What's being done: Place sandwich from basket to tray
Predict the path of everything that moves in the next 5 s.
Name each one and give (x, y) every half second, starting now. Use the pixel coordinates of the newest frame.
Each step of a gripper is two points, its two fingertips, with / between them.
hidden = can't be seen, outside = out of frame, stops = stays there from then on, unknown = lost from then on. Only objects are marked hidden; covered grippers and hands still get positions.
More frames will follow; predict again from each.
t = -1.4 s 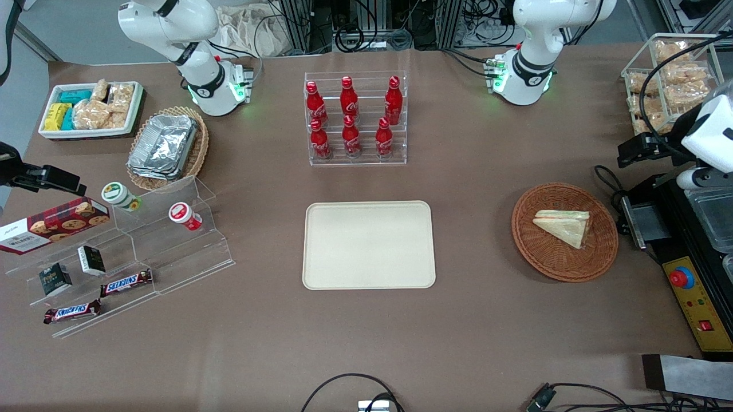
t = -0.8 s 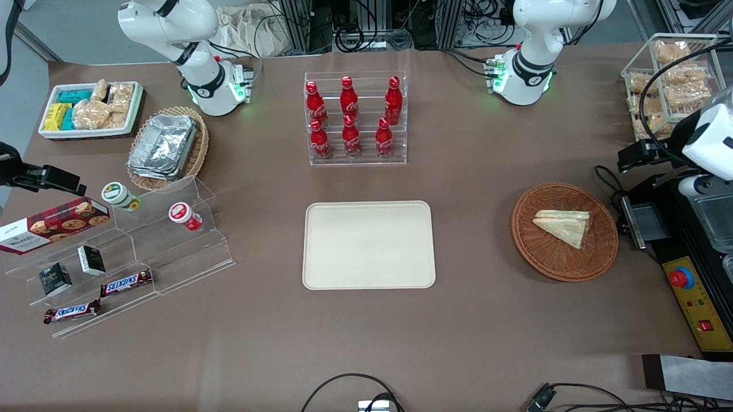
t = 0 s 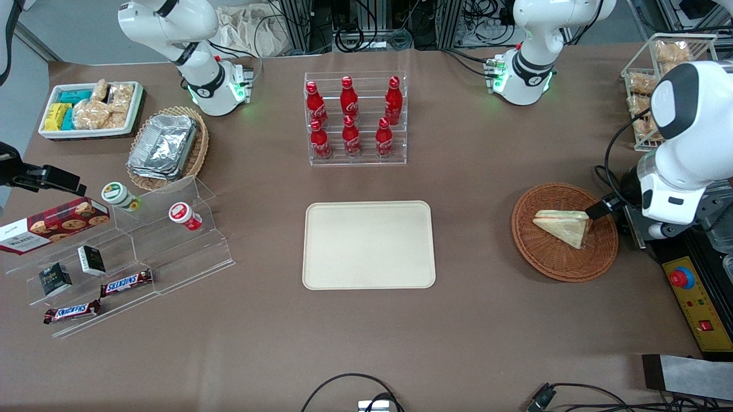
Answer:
gripper: (591, 213)/(622, 194) (595, 220)/(616, 197) (591, 221)/(609, 199) (585, 226)/(601, 204) (580, 237)/(593, 214) (575, 238)/(588, 215) (570, 238)/(582, 215) (568, 234)/(575, 223) (569, 231)/(572, 227) (584, 221)/(589, 217) (562, 213)/(569, 212)

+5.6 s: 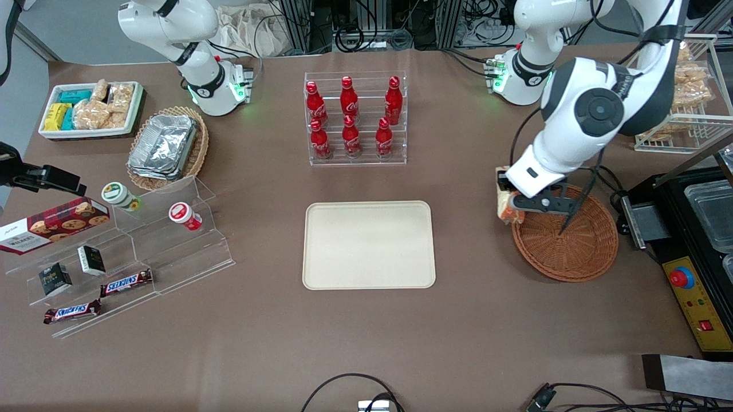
wrapped triangular sandwich: (508, 198) (474, 194) (441, 201) (422, 219) hidden hidden hidden hidden hidden hidden (412, 230)
gripper: (511, 193)/(518, 194) (476, 184)/(484, 185) (438, 190)/(446, 190) (420, 211)/(427, 211) (407, 222)/(414, 222) (407, 227)/(414, 227) (408, 229)/(415, 229) (405, 230)/(413, 231) (395, 233)/(425, 234) (397, 240)/(429, 238) (412, 241)/(446, 236)

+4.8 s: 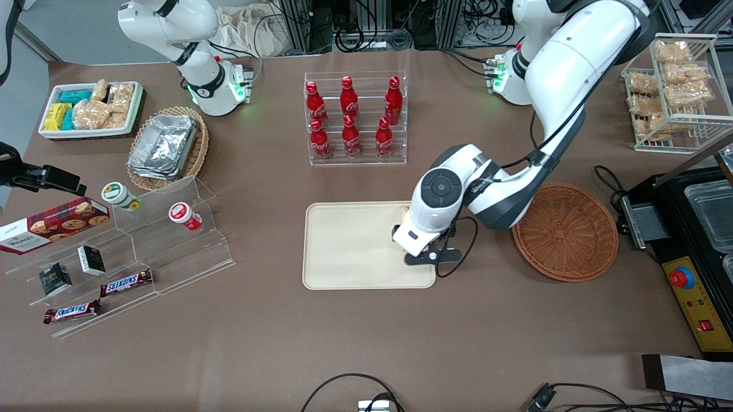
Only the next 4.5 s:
gripper: (404, 241)/(437, 238) (427, 243)/(462, 236) (455, 239)/(493, 228) (480, 241)/(520, 228) (512, 238)/(553, 226) (572, 217)/(618, 209) (628, 184)/(681, 182) (626, 144)/(679, 144) (614, 161)/(664, 161) (604, 174)/(651, 175)

